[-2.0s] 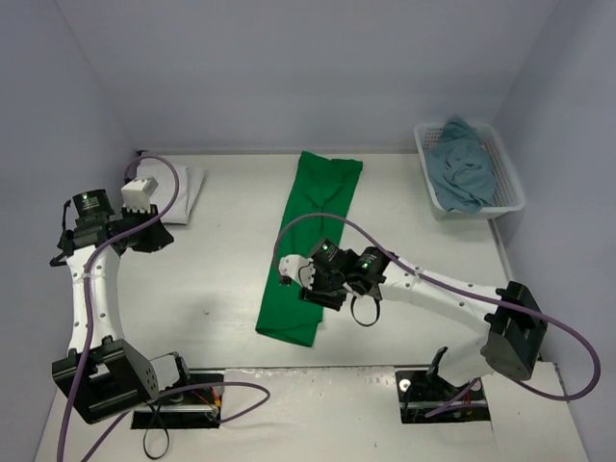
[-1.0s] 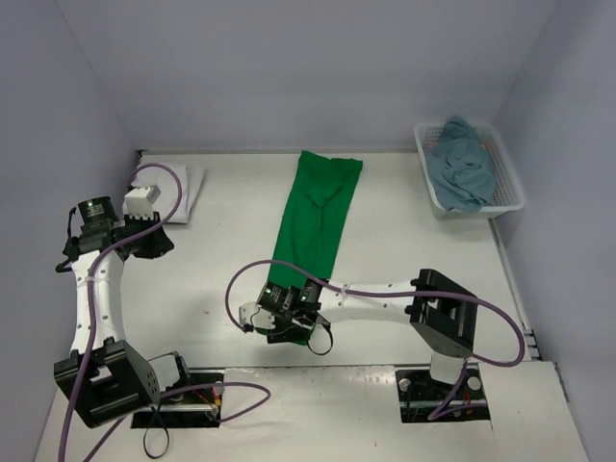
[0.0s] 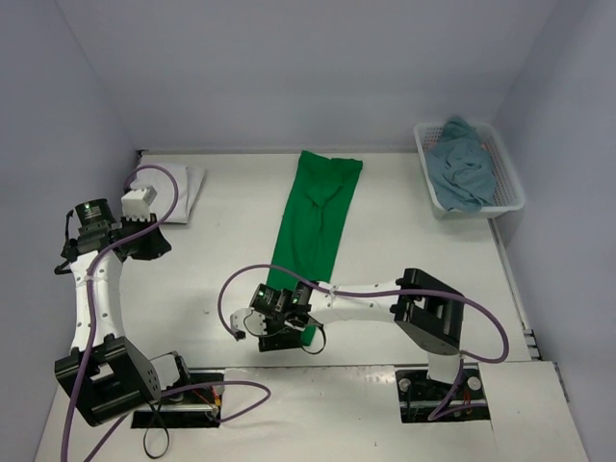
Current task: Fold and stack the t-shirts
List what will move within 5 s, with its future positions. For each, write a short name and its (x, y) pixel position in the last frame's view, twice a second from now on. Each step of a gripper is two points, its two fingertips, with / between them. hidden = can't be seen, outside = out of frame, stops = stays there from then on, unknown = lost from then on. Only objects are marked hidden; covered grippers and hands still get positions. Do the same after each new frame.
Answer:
green t-shirt: (309, 246) (309, 246) (310, 244) (314, 242) (317, 235) (317, 231) (319, 224) (320, 216) (320, 214) (319, 211) (321, 208)
robot's right gripper: (287, 343)/(284, 324) (281, 340)/(279, 325) (279, 328)/(279, 328) (292, 323)/(292, 323) (306, 267)/(306, 267) (306, 239)/(306, 239) (315, 232)/(315, 232) (313, 223)/(313, 223) (306, 211)/(306, 211) (304, 220)/(305, 213) (308, 215)/(311, 205)

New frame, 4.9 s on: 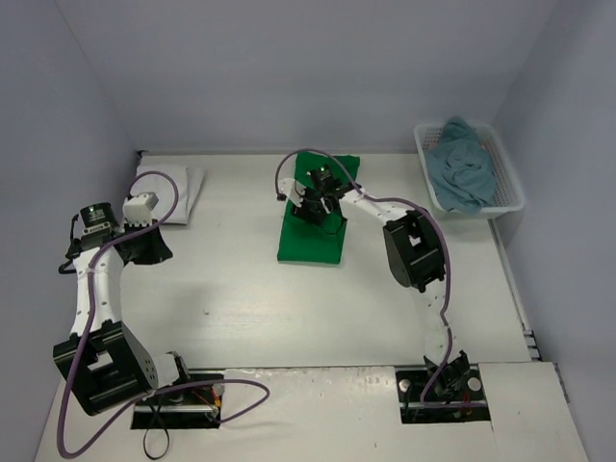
green t-shirt: (319, 209) (328, 203) (329, 203) (329, 203) (329, 203) (329, 203) (329, 203) (333, 223) (327, 254) (322, 266) (319, 257)
robot's right gripper: (306, 218)/(308, 209) (319, 213)/(324, 201) (329, 199)/(335, 188) (331, 243)/(338, 224) (331, 260)/(336, 241) (326, 262)/(331, 241) (320, 251)/(322, 241) (330, 268)/(330, 267) (324, 300)/(324, 298) (324, 289)/(324, 287) (315, 249)/(315, 247)

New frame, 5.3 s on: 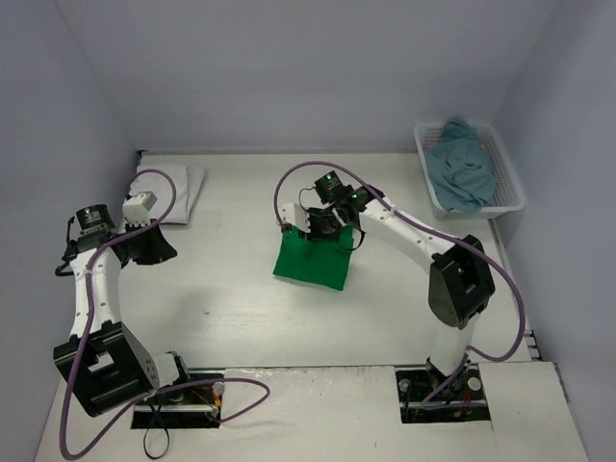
green t-shirt: (316, 254) (319, 240) (323, 224) (328, 215) (325, 208) (326, 205) (326, 201) stops
robot's left gripper: (177, 255)/(177, 255) (226, 253)/(226, 253) (279, 231)/(279, 231) (304, 217)/(304, 217) (319, 218)/(319, 218) (324, 223)/(324, 223) (324, 225)/(324, 225) (328, 215)/(328, 215) (326, 218)/(326, 218) stops
robot's right gripper: (315, 239)/(315, 237) (322, 217)/(322, 216) (321, 212)/(321, 210) (328, 198)/(328, 197) (324, 198)/(325, 197) (324, 195)/(324, 194) (326, 202)/(332, 192) (348, 186)/(348, 186) (336, 190)/(336, 190) (330, 191)/(330, 191) (324, 196)/(324, 196)

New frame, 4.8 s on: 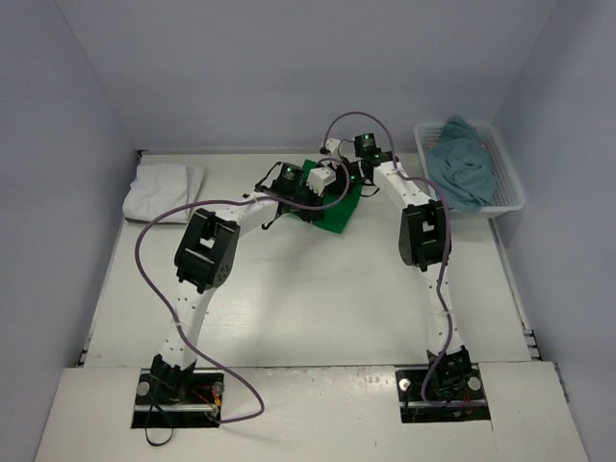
green t-shirt: (325, 196) (321, 208) (321, 237) (324, 235) (324, 235) (324, 235) (324, 236) (324, 236) (322, 232) stops
robot's left gripper: (324, 219)/(324, 219) (276, 169)/(287, 175) (264, 181)/(275, 186) (277, 188)/(286, 193) (314, 208)/(317, 211) (320, 225)/(321, 225) (326, 222)/(326, 222) (328, 216)/(328, 217) (325, 218)/(325, 218) (324, 213)/(324, 213) (299, 196)/(307, 200)
robot's right gripper: (326, 192)/(326, 192) (320, 207)/(320, 207) (321, 238)/(322, 235) (333, 226)/(334, 223) (349, 228)/(349, 228) (350, 239)/(350, 239) (349, 240)/(349, 240) (349, 240)/(349, 240) (349, 241)/(349, 240) (351, 238)/(351, 238) (344, 226)/(345, 225)

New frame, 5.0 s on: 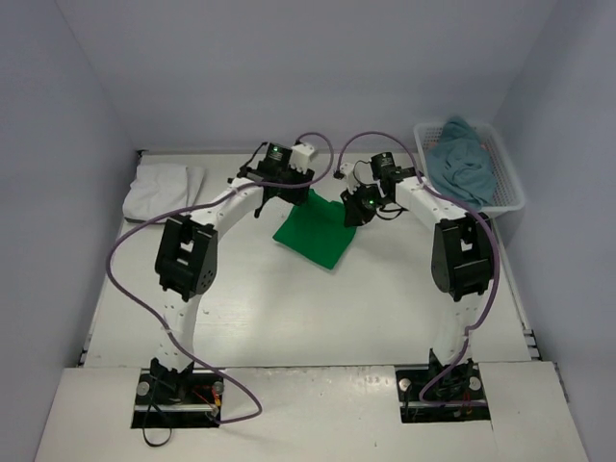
green t-shirt: (319, 229) (319, 229) (313, 237) (325, 245) (325, 245) (325, 245) (322, 245) (328, 248) stops
robot's left gripper: (299, 196)/(307, 200) (258, 173)/(264, 175) (253, 187)/(258, 189) (262, 217)/(267, 218) (268, 236)/(272, 237) (271, 242)/(274, 243) (274, 249)/(279, 250) (286, 258)/(291, 259) (293, 259)/(299, 259) (302, 260)/(308, 259) (301, 262)/(307, 261)
robot's right gripper: (344, 226)/(345, 225) (305, 225)/(305, 225) (292, 249)/(292, 249) (312, 263)/(313, 262) (318, 231)/(318, 231) (307, 225)/(307, 225) (297, 236)/(297, 236) (307, 235)/(308, 233) (326, 225)/(326, 225) (327, 249)/(327, 249) (324, 251)/(324, 251)

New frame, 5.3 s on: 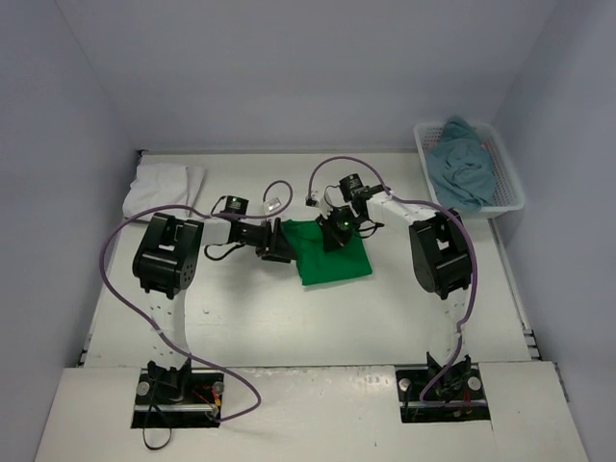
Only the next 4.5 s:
green t-shirt: (329, 250) (325, 253) (328, 252) (326, 250) (324, 247) (300, 238) (270, 229) (237, 216) (210, 196) (189, 188)
robot's left gripper: (290, 263)/(296, 260) (284, 259)/(291, 252) (305, 255)/(314, 248) (313, 258)/(313, 258) (305, 251)/(306, 251) (276, 233)/(276, 233) (250, 232)/(251, 233) (219, 197)/(220, 197) (196, 189)/(196, 190) (172, 178)/(173, 178)
robot's right gripper: (324, 251)/(324, 251) (320, 253)/(320, 253) (320, 253)/(320, 253) (322, 254)/(322, 254) (326, 253)/(326, 252) (355, 236)/(359, 230) (362, 239)/(365, 234) (363, 242)/(365, 238) stops

